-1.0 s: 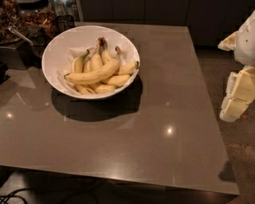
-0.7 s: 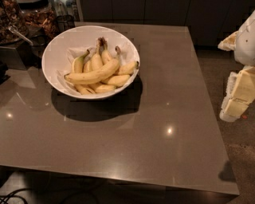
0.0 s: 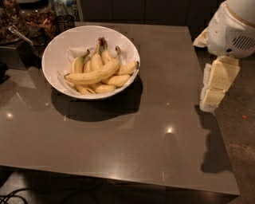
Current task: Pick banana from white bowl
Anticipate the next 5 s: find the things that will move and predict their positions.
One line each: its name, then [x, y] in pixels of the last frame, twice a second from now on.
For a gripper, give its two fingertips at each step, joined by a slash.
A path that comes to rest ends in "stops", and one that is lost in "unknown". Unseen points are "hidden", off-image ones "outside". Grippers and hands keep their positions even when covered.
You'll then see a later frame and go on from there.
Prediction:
robot gripper: [206, 109]/[195, 45] [183, 101]/[169, 49] [172, 98]/[159, 49] [162, 92]/[151, 44] [143, 82]/[133, 38] [130, 82]/[122, 43] [122, 82]/[115, 47] [114, 82]/[108, 50] [106, 82]/[102, 52] [103, 83]/[99, 56] [102, 85]/[98, 60]

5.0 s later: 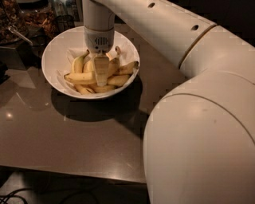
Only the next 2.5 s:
yellow banana: [96, 73] [96, 72] [96, 72] [108, 66] [117, 60] [124, 62]
robot gripper: [102, 85]/[98, 60] [101, 81]/[99, 65] [101, 80]/[99, 67] [107, 75]/[105, 63] [113, 70]/[111, 57] [121, 74]/[119, 61]

